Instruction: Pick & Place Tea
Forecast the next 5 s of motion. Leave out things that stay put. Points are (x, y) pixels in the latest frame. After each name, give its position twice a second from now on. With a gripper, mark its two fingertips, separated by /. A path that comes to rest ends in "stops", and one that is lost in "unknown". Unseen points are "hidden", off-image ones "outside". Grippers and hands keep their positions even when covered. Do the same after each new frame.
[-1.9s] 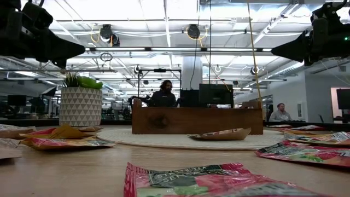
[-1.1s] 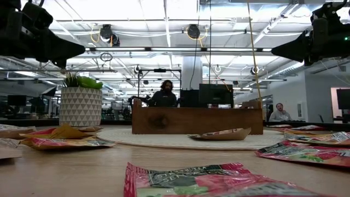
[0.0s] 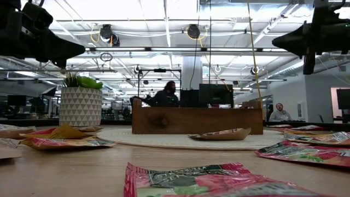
red tea packet: (279, 126) (279, 126) (279, 126) (279, 126) (279, 126) (279, 126) (279, 126) (278, 126) (277, 126) (273, 126) (266, 126)
robot's right gripper: (270, 52)/(270, 52) (257, 54)/(263, 57) (264, 100)/(273, 99) (262, 121)/(273, 119) (262, 124)/(273, 122) (269, 125)/(282, 122) (267, 129)/(279, 126) (261, 128)/(263, 128) (275, 113)/(275, 113) (278, 129)/(278, 129) (240, 113)/(240, 113)

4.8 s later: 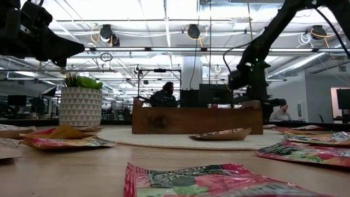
red tea packet: (266, 126) (266, 126) (266, 126) (267, 122) (267, 117) (246, 92) (227, 70) (218, 59) (209, 48) (206, 41) (208, 36)
robot's left gripper: (86, 47)/(85, 46) (86, 47)/(85, 46) (86, 47)/(85, 46) (86, 47)/(85, 46) (86, 47)/(85, 46) (86, 47)/(85, 46) (86, 47)/(85, 46) (86, 47)/(85, 46) (86, 31)/(85, 30) (93, 42)/(91, 37) (136, 32)/(134, 17)
robot's right gripper: (259, 125)/(259, 125) (228, 98)/(228, 98) (254, 126)/(260, 123) (264, 130)/(270, 128) (274, 130)/(277, 129) (250, 100)/(250, 100) (216, 72)/(216, 72) (202, 59)/(202, 59) (199, 48)/(199, 49) (200, 47)/(200, 47) (201, 39)/(200, 40)

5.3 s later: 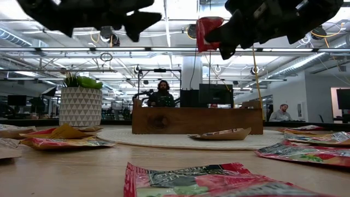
red tea packet: (209, 34) (214, 25) (214, 25) (213, 25) (205, 29) (184, 42) (170, 59) (165, 81) (161, 102) (159, 107) (159, 107)
robot's left gripper: (165, 12)/outside (201, 13)/outside (213, 12)/outside (211, 8)/(211, 7) (198, 18)/(198, 18) (177, 24)/(177, 24) (162, 56)/(162, 56) (153, 75)/(153, 75) (158, 94)/(158, 94) (158, 96)/(158, 96) (158, 97)/(158, 96)
robot's right gripper: (204, 37)/(203, 37) (207, 28)/(206, 29) (207, 29)/(206, 30) (207, 28)/(206, 30) (204, 33)/(203, 35) (204, 48)/(203, 50) (205, 44)/(204, 46) stops

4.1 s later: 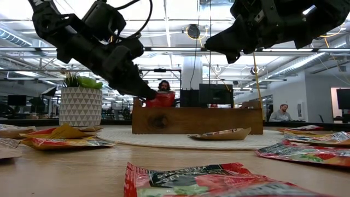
red tea packet: (160, 107) (159, 107) (158, 108) (160, 102) (164, 88) (184, 82) (194, 107) (193, 109) stops
robot's left gripper: (158, 96)/(158, 96) (158, 96)/(158, 96) (158, 97)/(158, 96) (158, 96)/(158, 96) (164, 71)/(164, 71) (185, 68)/(185, 68) (194, 92)/(194, 92) (192, 96)/(193, 96) (190, 90)/(192, 89) (182, 83)/(182, 83) (196, 101)/(196, 101)

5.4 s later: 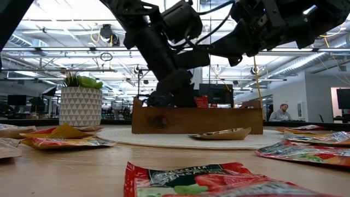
red tea packet: (308, 128) (308, 128) (308, 128) (308, 128) (308, 128) (308, 128) (307, 128) (297, 128) (265, 127) (266, 127) (269, 127)
tan tea packet: (221, 135) (216, 134) stops
robot's left gripper: (202, 119)/(202, 119) (197, 120)/(197, 120) (201, 99)/(201, 100) (190, 28)/(190, 27) (159, 16)/(158, 13) stops
robot's right gripper: (207, 49)/(206, 51) (208, 49)/(206, 51) (207, 47)/(206, 49) (213, 63)/(213, 64) (269, 95)/(275, 94) (297, 119)/(300, 118) (326, 119)/(326, 119) (297, 131)/(297, 131) (232, 104)/(232, 104) (247, 121)/(251, 118) (284, 128)/(286, 127)

